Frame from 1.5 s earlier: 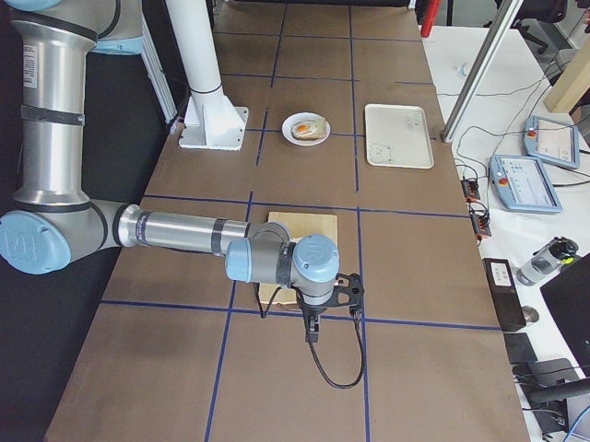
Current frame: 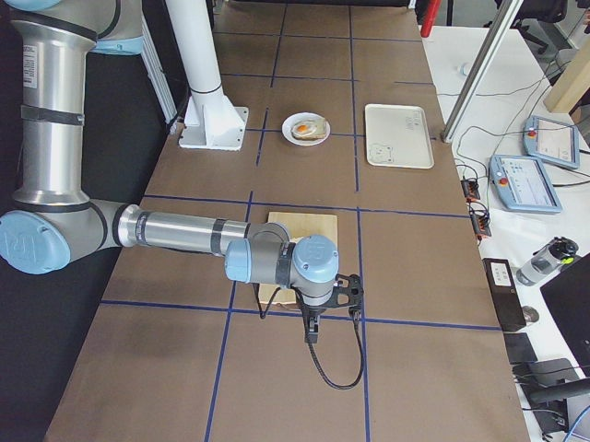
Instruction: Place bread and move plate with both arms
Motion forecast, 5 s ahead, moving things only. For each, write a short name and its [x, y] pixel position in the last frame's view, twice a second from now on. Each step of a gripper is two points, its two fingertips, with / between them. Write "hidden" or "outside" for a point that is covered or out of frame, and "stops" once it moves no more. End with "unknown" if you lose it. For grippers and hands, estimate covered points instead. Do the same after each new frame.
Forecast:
robot's right gripper: [312, 299]/[311, 334] [313, 299]/[312, 333] [320, 288]/[321, 321] [319, 266]/[320, 297] [314, 247]/[311, 275] [307, 244]/[304, 270] [310, 244]/[308, 269] [309, 248]/[306, 272] [308, 251]/[305, 274] [307, 257]/[304, 275] [306, 259]/[304, 273]

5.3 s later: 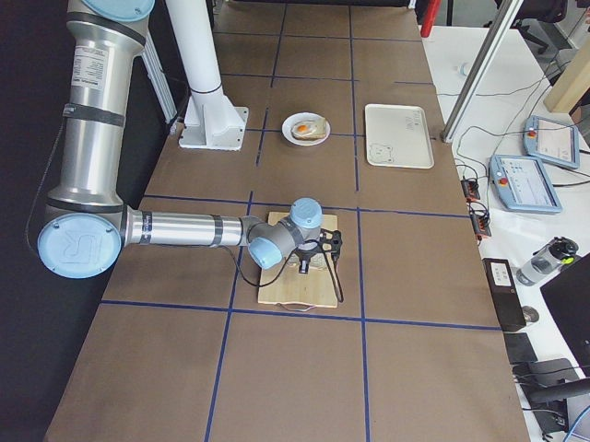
bread slice: [309, 259] [310, 251] [312, 243] [318, 220] [329, 180] [340, 140] [320, 119] [315, 120] [313, 124] stops
robot's right gripper: [306, 261]/[305, 269] [305, 263]/[305, 265] [306, 253]/[306, 254] [313, 227]/[313, 228] [332, 180]/[332, 181] [328, 129]/[328, 130] [310, 113]/[310, 114] [307, 115]/[307, 115] [306, 123]/[306, 124] [305, 130]/[305, 130] [307, 123]/[306, 134]

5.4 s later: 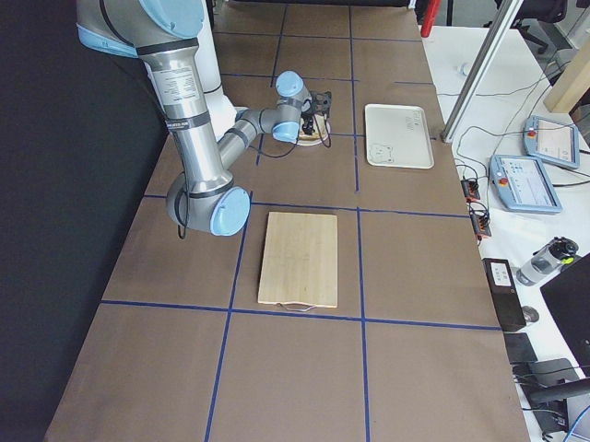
robot's left gripper: outside [329, 5]/[330, 9] [335, 30]/[337, 32] [332, 53]/[336, 53] [321, 78]/[325, 78] [312, 96]/[315, 94] [309, 105]/[312, 103] [306, 110]/[310, 108] [304, 117]/[307, 115] stops
robot's right gripper: [315, 110]/[313, 131] [330, 117]/[326, 137] [337, 136]/[338, 154] [344, 149]/[349, 169] [346, 156]/[353, 175] stops

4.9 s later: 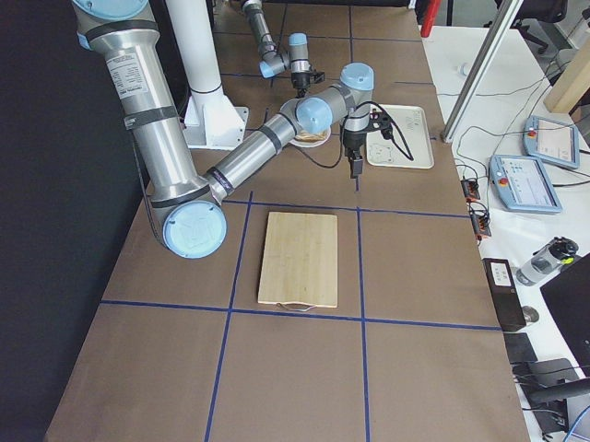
bread slice: [311, 128] [311, 128] [311, 129] [314, 128] [319, 126] [340, 120] [365, 113] [385, 110] [395, 114] [404, 119] [407, 121]
white plate with egg toast: [307, 130] [308, 131] [308, 131] [311, 131] [315, 130] [336, 125] [361, 119] [381, 117] [391, 121] [400, 126] [404, 128]
robot's left gripper: [303, 119]/[305, 118] [302, 121]/[304, 121] [300, 123]/[302, 123] [304, 120]/[304, 120] [308, 116]/[308, 116] [318, 107]/[319, 107] [341, 99]/[341, 99] [365, 107]/[366, 106] [381, 116]/[382, 116] [388, 118]/[389, 118] [387, 120]/[387, 120]
robot's right gripper: [348, 157]/[354, 177] [349, 157]/[355, 177] [350, 157]/[355, 178] [349, 158]/[355, 179] [349, 161]/[354, 182] [349, 167]/[355, 188] [350, 184]/[359, 205] [351, 192]/[360, 215] [347, 205]/[357, 230] [347, 208]/[356, 233] [347, 210]/[356, 235]

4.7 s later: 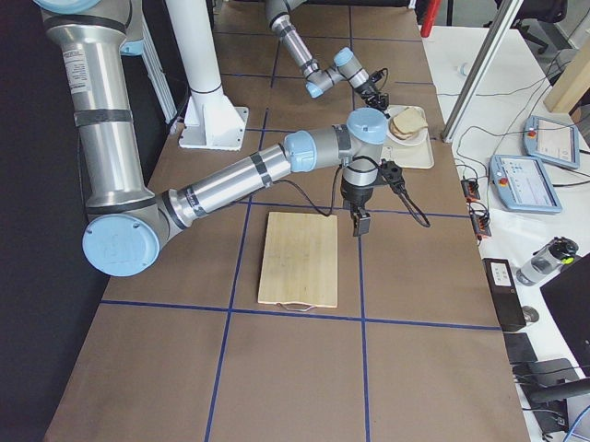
robot's left gripper: [388, 119]/[389, 119] [385, 121]/[386, 121] [369, 114]/[380, 109] [352, 89]/[364, 90] [348, 56]/[353, 64] [345, 22]/[346, 30] outside/[338, 5] outside outside stops
robot's right gripper: [347, 209]/[356, 235] [347, 210]/[356, 236] [347, 212]/[356, 238] [344, 218]/[352, 244] [340, 230]/[347, 257] [329, 262]/[333, 293] [323, 278]/[324, 310] [319, 280]/[319, 313] [317, 283]/[317, 316] [315, 286]/[314, 319] [313, 292]/[311, 325]

